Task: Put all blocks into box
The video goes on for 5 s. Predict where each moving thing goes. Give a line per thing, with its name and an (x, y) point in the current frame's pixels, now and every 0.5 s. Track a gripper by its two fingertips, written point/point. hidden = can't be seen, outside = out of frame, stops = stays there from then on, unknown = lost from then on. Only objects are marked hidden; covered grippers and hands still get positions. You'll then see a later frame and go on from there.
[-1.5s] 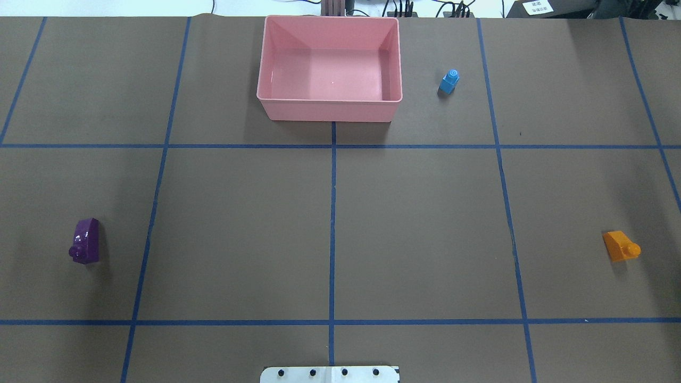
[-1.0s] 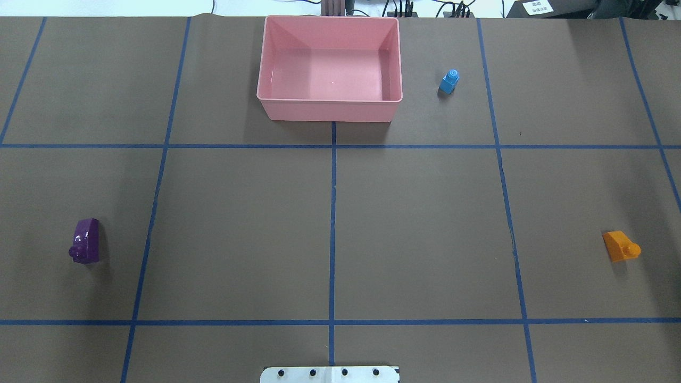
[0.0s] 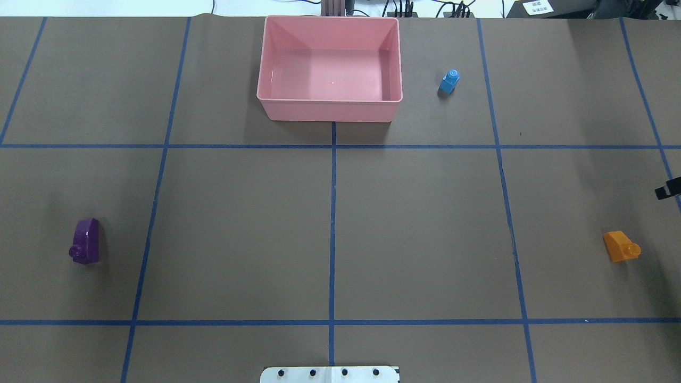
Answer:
orange block: (620, 246) (620, 246) (620, 246) (609, 230) (568, 173) (526, 116) hidden hidden hidden (361, 74) (361, 74)
robot's left gripper: outside outside outside outside outside outside outside outside outside outside outside/(30, 145)
robot's right gripper: (657, 195)/outside (617, 228)/(655, 223) (607, 246)/(644, 239) (613, 249)/(629, 246) (598, 218)/(612, 215) (542, 130)/(558, 130) (443, 41)/(459, 44) (379, 15)/(394, 18) (355, 38)/(371, 41) (351, 22)/(389, 29) (402, 12)/(444, 17)

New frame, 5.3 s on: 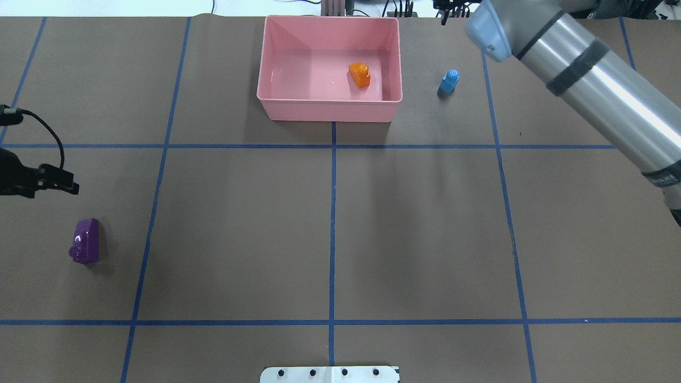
purple block: (85, 240) (85, 240) (88, 240) (95, 234) (155, 154) (226, 81) (283, 59) (300, 70) (301, 78) stops
small blue block: (449, 82) (449, 82) (449, 82) (449, 82) (449, 82) (449, 82) (449, 82) (449, 82) (449, 78) (448, 68) (447, 57)
robot's left gripper: (34, 193)/(76, 190) (61, 243)/(104, 235) (72, 256)/(107, 251) (88, 255)/(104, 255) (131, 196)/(146, 195) (223, 94)/(239, 92) (283, 54)/(298, 52) (285, 60)/(312, 56) (282, 57)/(320, 52) (283, 57)/(322, 52) (279, 61)/(318, 57)
robot's right gripper: (445, 23)/(488, 25) (495, 42)/(538, 42) (497, 43)/(540, 43) (498, 45)/(541, 45) (502, 52)/(542, 51) (493, 64)/(531, 63) (482, 67)/(519, 65) (463, 58)/(500, 61) (435, 67)/(468, 77) (431, 78)/(455, 87) (441, 56)/(453, 61)

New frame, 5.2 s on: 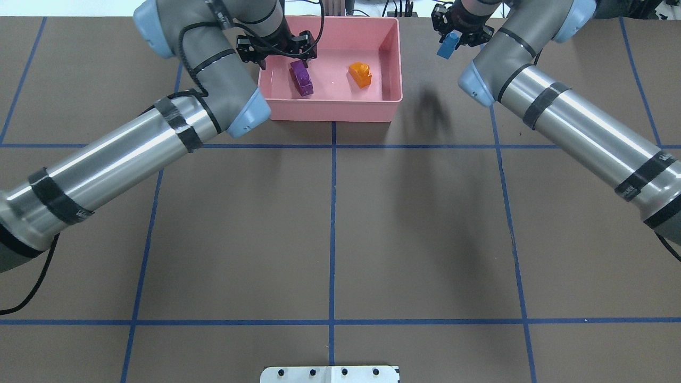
small blue block: (449, 44) (404, 35) (364, 42) (334, 78) (326, 88) stops
robot's left gripper: (265, 66)/(303, 64) (205, 78)/(242, 85) (142, 94)/(177, 106) (70, 145)/(108, 156) outside/(20, 224) outside outside outside outside outside outside
robot's right gripper: (442, 40)/(455, 45) (419, 8)/(433, 15) (352, 41)/(366, 46) (346, 44)/(381, 54) (375, 44)/(415, 51) (392, 51)/(432, 58) (400, 60)/(441, 66) (398, 67)/(438, 73) (398, 72)/(437, 77) (397, 75)/(437, 80) (397, 78)/(436, 83)

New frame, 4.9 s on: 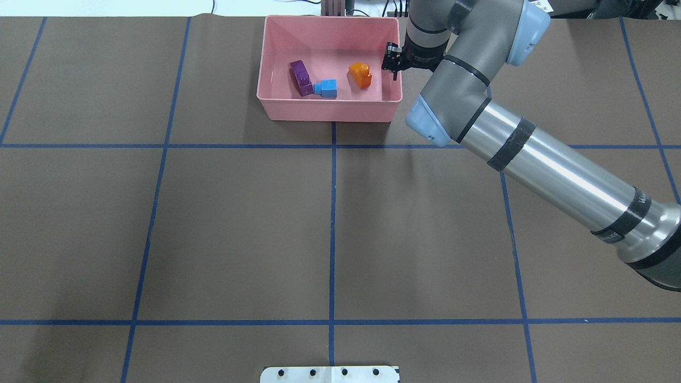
long blue block: hidden hidden hidden hidden hidden hidden hidden hidden (110, 316) (196, 228) (270, 143)
robot's left gripper: outside outside outside outside outside outside outside outside (104, 308)/(118, 310) (206, 215)/(221, 214) (258, 127)/(274, 125)
robot's right gripper: (397, 78)/(436, 83) (397, 79)/(436, 84) (397, 79)/(436, 84) (397, 80)/(436, 85) (396, 81)/(436, 86) (395, 81)/(435, 86) (400, 73)/(439, 78) (426, 57)/(467, 62) (492, 63)/(534, 64) (571, 87)/(614, 85) (625, 114)/(668, 108)

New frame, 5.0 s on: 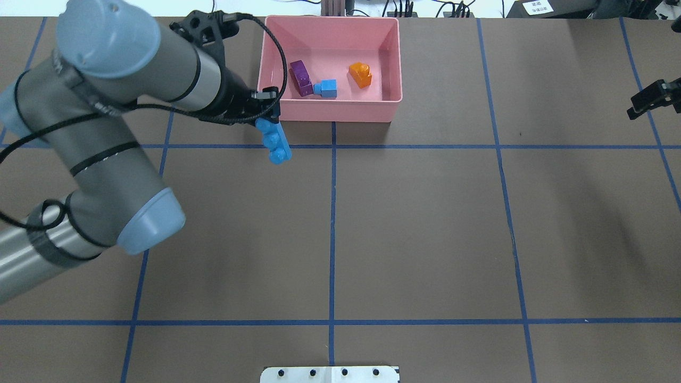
long blue block: (272, 136) (287, 75) (283, 55) (281, 68) (281, 79) stops
robot's left gripper: (260, 120)/(276, 117) (275, 53)/(291, 50) (271, 36)/(286, 34) (270, 42)/(297, 39) (259, 58)/(298, 56) (236, 67)/(275, 66) (150, 59)/(188, 68) (111, 55)/(147, 69) stops
robot's right gripper: (630, 116)/(672, 110) (666, 138)/outside (680, 157)/outside outside outside outside outside outside outside outside outside

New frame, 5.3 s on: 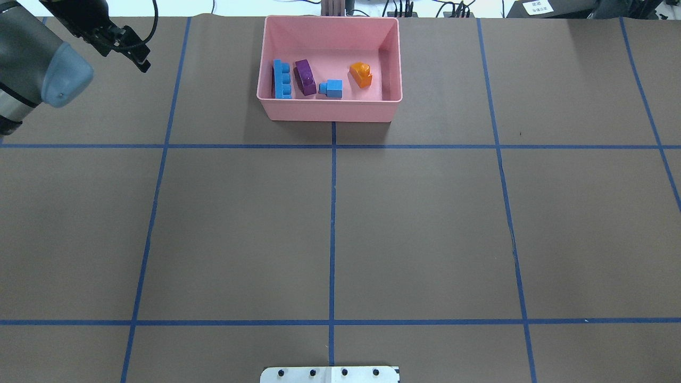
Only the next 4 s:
green block: hidden hidden hidden hidden hidden (576, 26) (451, 17) (359, 26) (328, 48)
robot's left gripper: (109, 54)/(146, 69) (107, 55)/(144, 70) (93, 68)/(130, 83) (89, 71)/(127, 86) (78, 70)/(116, 84) (19, 71)/(59, 85) outside outside outside
robot's right gripper: outside outside outside outside outside (572, 12)/(586, 13) (443, 2)/(456, 4) (347, 9)/(361, 12) (318, 17)/(350, 27)

